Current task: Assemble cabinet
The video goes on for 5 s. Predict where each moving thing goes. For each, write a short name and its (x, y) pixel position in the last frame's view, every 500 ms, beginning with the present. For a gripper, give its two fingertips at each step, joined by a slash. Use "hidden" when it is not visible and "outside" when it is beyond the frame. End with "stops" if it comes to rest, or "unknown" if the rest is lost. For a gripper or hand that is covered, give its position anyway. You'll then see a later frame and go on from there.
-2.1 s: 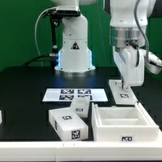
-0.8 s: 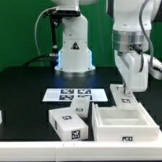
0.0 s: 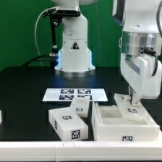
white cabinet door with handle: (130, 106) (130, 109) (131, 111) (132, 113) (133, 115) stops
gripper: (134, 103)/(135, 104) (134, 105)/(135, 106) (139, 111)/(140, 112) (138, 111)/(140, 113) (135, 108)/(143, 117) (126, 87)/(138, 95) (125, 87)/(137, 96) (99, 81)/(105, 88) (93, 84)/(96, 90) (80, 93)/(78, 101) (83, 100)/(83, 110)

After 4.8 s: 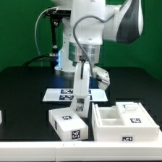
white cabinet door with handle: (80, 107) (79, 106) (78, 107) (81, 106) (98, 96) (109, 95) (106, 92) (105, 91) (103, 91) (104, 94) (105, 96)
white cabinet top block: (68, 124) (68, 124) (67, 126) (65, 130) stops
gripper: (81, 97)/(80, 107) (84, 101)/(84, 112) (84, 105)/(84, 107) (83, 105)/(83, 106) (105, 92)/(106, 93) (115, 92)/(115, 93) (113, 87)/(113, 88) (110, 85)/(111, 86) (110, 85)/(110, 86) (110, 91)/(110, 92) (112, 92)/(113, 93)

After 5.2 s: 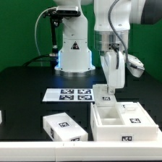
white cabinet door with handle: (105, 96) (102, 96) (103, 96) (104, 96) (104, 96) (104, 96) (103, 95) (102, 95) (104, 99) (106, 103) (108, 107)
gripper: (111, 92)/(111, 93) (110, 92)/(110, 93) (110, 92)/(110, 93) (110, 92)/(110, 93) (110, 92)/(110, 93) (110, 92)/(110, 93) (109, 91)/(110, 92) (109, 92)/(109, 92) (112, 94)/(113, 95) (112, 95)/(112, 96) (115, 102)/(115, 103)

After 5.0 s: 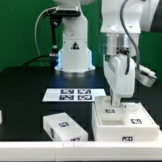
white cabinet door with handle: (108, 107) (109, 110) (110, 113) (110, 115) stops
gripper: (115, 102)/(115, 103) (115, 104)/(115, 105) (118, 110)/(118, 111) (119, 112)/(119, 113) (116, 109)/(121, 115) (115, 107)/(123, 117) (114, 106)/(123, 116) (114, 94)/(131, 102) (113, 91)/(141, 96) (117, 90)/(149, 94) (106, 91)/(139, 93)

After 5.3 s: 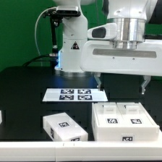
gripper: (104, 91)/(138, 93) (106, 95)/(137, 97) (95, 96)/(127, 99) (105, 101)/(136, 102) (96, 104)/(128, 105) (103, 110)/(134, 109) (105, 111)/(136, 111) (103, 110)/(134, 111) (99, 111)/(130, 111) (97, 113)/(128, 114) (103, 113)/(125, 114)

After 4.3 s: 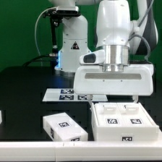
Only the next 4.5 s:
white cabinet door with handle: (133, 115) (133, 115) (133, 115) (131, 106) (129, 101) (130, 101) (133, 104) (131, 105) (132, 104) (134, 104)
white cabinet door with handle: (110, 115) (110, 115) (110, 115) (108, 107) (106, 102) (106, 99) (108, 103) (106, 104) (107, 102) (110, 104)
white cabinet body: (123, 123) (123, 123) (123, 123) (121, 117) (118, 110) (118, 105) (120, 107) (119, 109) (119, 107) (122, 106)
gripper: (96, 113)/(128, 114) (99, 113)/(130, 114) (109, 113)/(119, 114) (108, 109)/(116, 109) (117, 76)/(126, 76) (117, 74)/(126, 74) (118, 74)/(128, 73) (113, 79)/(122, 78) (115, 75)/(124, 75) (116, 71)/(125, 71)

